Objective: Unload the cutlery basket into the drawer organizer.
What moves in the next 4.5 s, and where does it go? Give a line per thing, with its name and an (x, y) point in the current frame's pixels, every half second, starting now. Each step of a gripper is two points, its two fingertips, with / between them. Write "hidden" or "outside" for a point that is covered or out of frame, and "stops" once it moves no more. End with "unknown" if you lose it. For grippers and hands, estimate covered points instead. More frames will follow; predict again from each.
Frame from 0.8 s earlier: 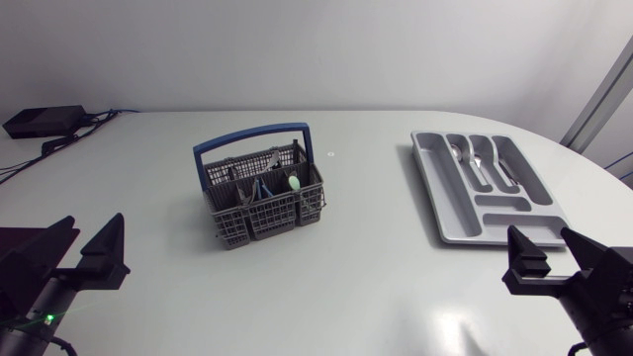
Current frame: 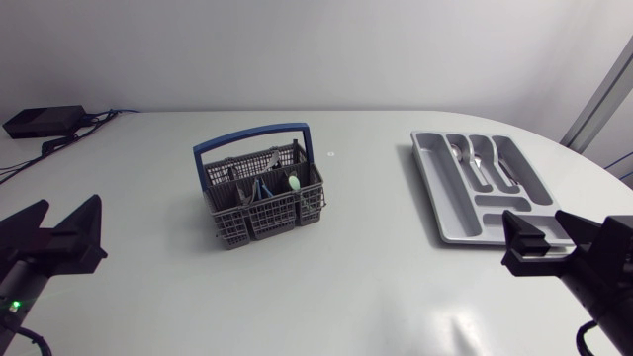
gray cutlery basket with blue handle: (263, 193) (263, 193) (263, 193) (263, 193) (263, 193) (271, 203) (286, 222) (293, 226) stops
robot's left gripper: (47, 202)/(104, 197) (68, 185)/(121, 182) (122, 188)/(168, 199) (138, 169)/(182, 181) (143, 167)/(187, 180) (147, 169)/(187, 181) (157, 174)/(195, 186) (191, 208)/(217, 226) (211, 224)/(224, 234) (226, 219)/(237, 228)
robot's right gripper: (500, 214)/(556, 216) (459, 187)/(511, 183) (369, 184)/(408, 170) (317, 170)/(350, 154) (295, 158)/(318, 143) (305, 153)/(310, 149) (336, 173)/(340, 170) (374, 191)/(399, 174) (383, 203)/(390, 199) (363, 203)/(368, 199)

